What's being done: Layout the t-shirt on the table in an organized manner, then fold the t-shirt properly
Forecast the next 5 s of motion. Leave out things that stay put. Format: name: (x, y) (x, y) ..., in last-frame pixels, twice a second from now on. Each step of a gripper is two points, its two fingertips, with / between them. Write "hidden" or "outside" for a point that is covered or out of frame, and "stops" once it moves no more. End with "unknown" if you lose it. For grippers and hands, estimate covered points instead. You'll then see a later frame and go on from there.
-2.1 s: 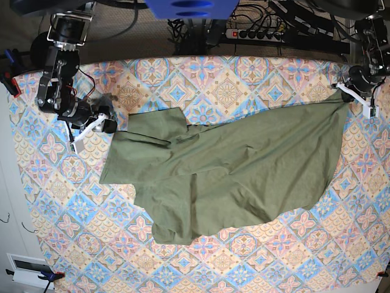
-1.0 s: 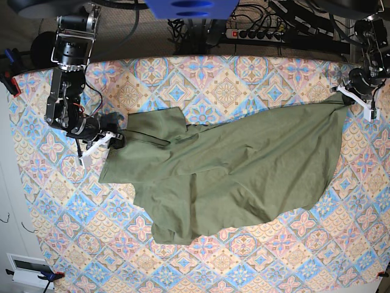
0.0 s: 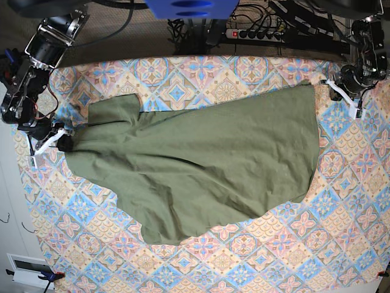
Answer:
robot's left gripper: (329, 88)/(328, 87) (325, 73)/(323, 73) (312, 75)/(305, 75) (306, 85)/(298, 82) (318, 88)/(310, 86) (302, 84)/(296, 82) (304, 68)/(303, 67) (305, 78)/(284, 69) (293, 69)/(293, 69) (324, 85)/(315, 82) (309, 83)/(294, 78)

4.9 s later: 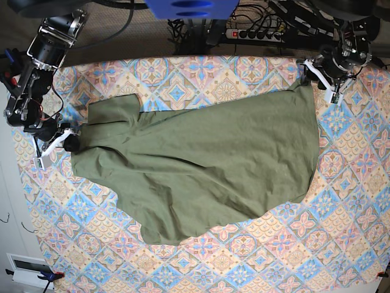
olive green t-shirt: (204, 159) (204, 159) (204, 159) (204, 159) (204, 159) (204, 156) (205, 152) stops
robot's left gripper: (316, 82)/(301, 78) (297, 88)/(288, 84) (293, 89)/(284, 86) (312, 88)/(302, 86) (290, 86)/(289, 85) (293, 73)/(293, 72) (310, 66)/(310, 66) (320, 57)/(303, 49) (303, 69)/(286, 60) (301, 77)/(284, 72) (331, 76)/(313, 73)

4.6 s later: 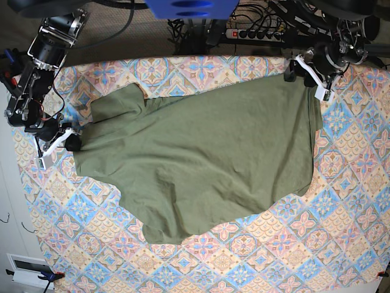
robot's left gripper: (305, 78)/(288, 73) (326, 67)/(309, 63) (315, 49)/(298, 45) (307, 51)/(291, 51) (304, 55)/(290, 56) (322, 63)/(309, 66) (310, 63)/(303, 64) (306, 59)/(306, 59) (325, 71)/(325, 71) (322, 51)/(312, 53) (312, 56)/(298, 57)

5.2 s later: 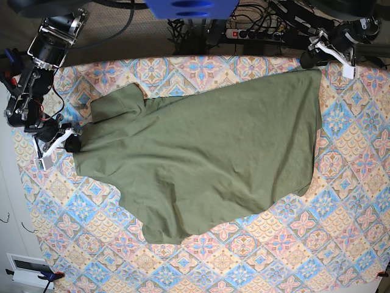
olive green t-shirt: (207, 150) (207, 150) (207, 150) (203, 157) (198, 165) (195, 178) (193, 213) (182, 255) (174, 241) (185, 190) (185, 174)
robot's left gripper: (312, 60)/(300, 60) (311, 59)/(300, 61) (304, 69)/(303, 69) (336, 95)/(335, 95) (343, 127)/(342, 127) (355, 160)/(354, 160) (333, 251)/(332, 251) outside (328, 223)/(327, 223) (315, 137)/(314, 137) (320, 111)/(320, 111)
robot's right gripper: (80, 142)/(79, 142) (80, 141)/(79, 141) (80, 142)/(79, 142) (78, 144)/(78, 144) (63, 152)/(62, 152) (41, 163)/(40, 163) (37, 252)/(36, 251) outside (42, 230)/(42, 230) (64, 153)/(64, 153) (42, 130)/(42, 130)

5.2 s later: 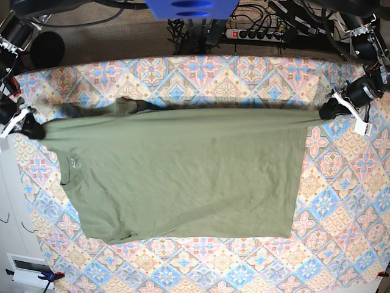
olive green t-shirt: (183, 171) (187, 162) (188, 159) (188, 159) (188, 159) (189, 158) (190, 157) (192, 155) (194, 150) (195, 145) (199, 142)
robot's left gripper: (321, 110)/(320, 110) (314, 86)/(314, 86) (322, 75)/(306, 70) (316, 73)/(300, 68) (317, 79)/(302, 74) (308, 87)/(300, 86) (306, 81)/(306, 81) (306, 81)/(306, 81) (306, 81)/(306, 81) (310, 78)/(310, 78) (321, 74)/(321, 74)
robot's right gripper: (45, 126)/(44, 126) (48, 109)/(45, 109) (51, 99)/(45, 97) (58, 94)/(52, 92) (63, 92)/(57, 90) (63, 92)/(57, 90) (63, 91)/(57, 89) (86, 76)/(75, 74) (94, 75)/(87, 74) (90, 66)/(89, 66) (79, 66)/(78, 66)

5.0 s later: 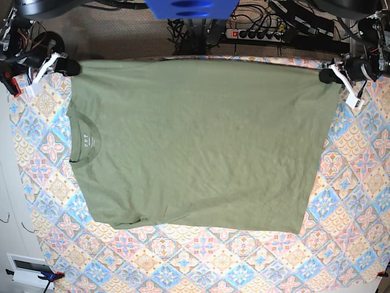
olive green t-shirt: (199, 142) (193, 150) (191, 154) (193, 142) (217, 132) (227, 130) (228, 130) (222, 131) stops
robot's left gripper: (321, 74)/(321, 74) (316, 98)/(316, 98) (316, 113)/(316, 113) (319, 115)/(318, 115) (367, 102)/(367, 102) (370, 108)/(369, 108) (372, 114)/(371, 114) (352, 162)/(351, 162) (349, 197)/(349, 197) (348, 211)/(347, 211) (345, 206)/(344, 206)
robot's right gripper: (79, 66)/(78, 66) (66, 93)/(64, 93) (63, 103)/(62, 103) (16, 111)/(14, 111) (8, 107)/(6, 107) (96, 79)/(86, 85) (137, 66)/(128, 75) (132, 54)/(126, 67) (139, 62)/(136, 72) (152, 65)/(149, 75) (158, 63)/(155, 74)

